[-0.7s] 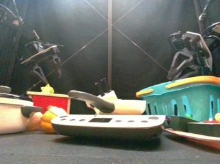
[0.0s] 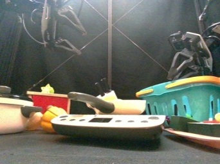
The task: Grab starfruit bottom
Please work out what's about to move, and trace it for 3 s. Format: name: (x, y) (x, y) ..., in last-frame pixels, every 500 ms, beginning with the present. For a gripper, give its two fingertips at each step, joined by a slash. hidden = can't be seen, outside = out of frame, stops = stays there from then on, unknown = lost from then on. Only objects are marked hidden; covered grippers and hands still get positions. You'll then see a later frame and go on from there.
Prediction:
left gripper: (81, 54)/(86, 34) (88, 78)/(98, 65) (94, 94)/(108, 86) (97, 98)/(114, 92) (99, 101)/(117, 98) (97, 105)/(121, 101) (96, 106)/(121, 101)
right gripper: (168, 80)/(175, 83) (169, 82)/(176, 84) (169, 83)/(176, 85) (169, 84)/(176, 86) stops

